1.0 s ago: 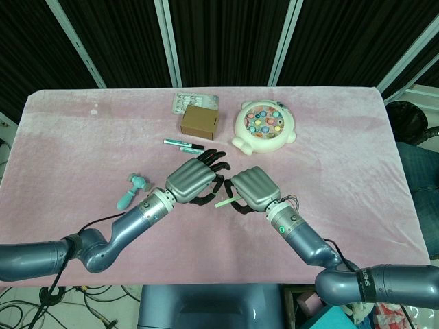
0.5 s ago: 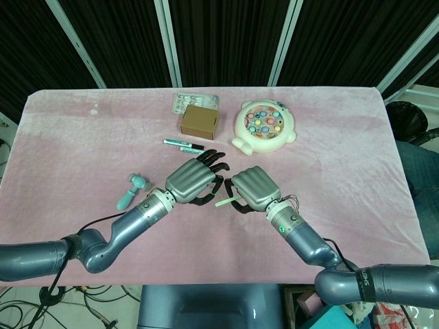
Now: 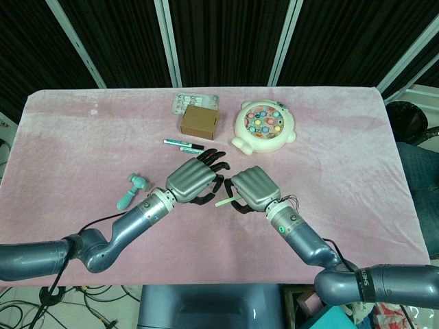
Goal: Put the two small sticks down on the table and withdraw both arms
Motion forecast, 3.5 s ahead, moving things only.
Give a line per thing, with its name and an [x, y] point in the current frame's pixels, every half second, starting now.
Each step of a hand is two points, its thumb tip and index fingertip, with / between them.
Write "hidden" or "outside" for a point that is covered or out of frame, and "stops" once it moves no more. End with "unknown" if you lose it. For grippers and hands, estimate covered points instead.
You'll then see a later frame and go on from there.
light green stick: [230, 200] [237, 197] [255, 194] [265, 200] [262, 212] [262, 220] stops
thin beige stick: [213, 194] [211, 191] [198, 187] [185, 190] [183, 204] [183, 210] stops
left robot hand: [214, 195]/[214, 191] [209, 192]/[209, 188] [193, 188]/[193, 184] [181, 191]/[182, 188] [181, 203]/[183, 200] [178, 212]/[193, 184] [164, 190]/[179, 148] [94, 200]/[94, 153]
right robot hand: [233, 202]/[231, 197] [239, 199]/[238, 194] [257, 197]/[256, 192] [267, 202]/[266, 197] [263, 214]/[263, 209] [266, 229]/[259, 200] [297, 217]/[291, 174] [356, 218]/[362, 168]

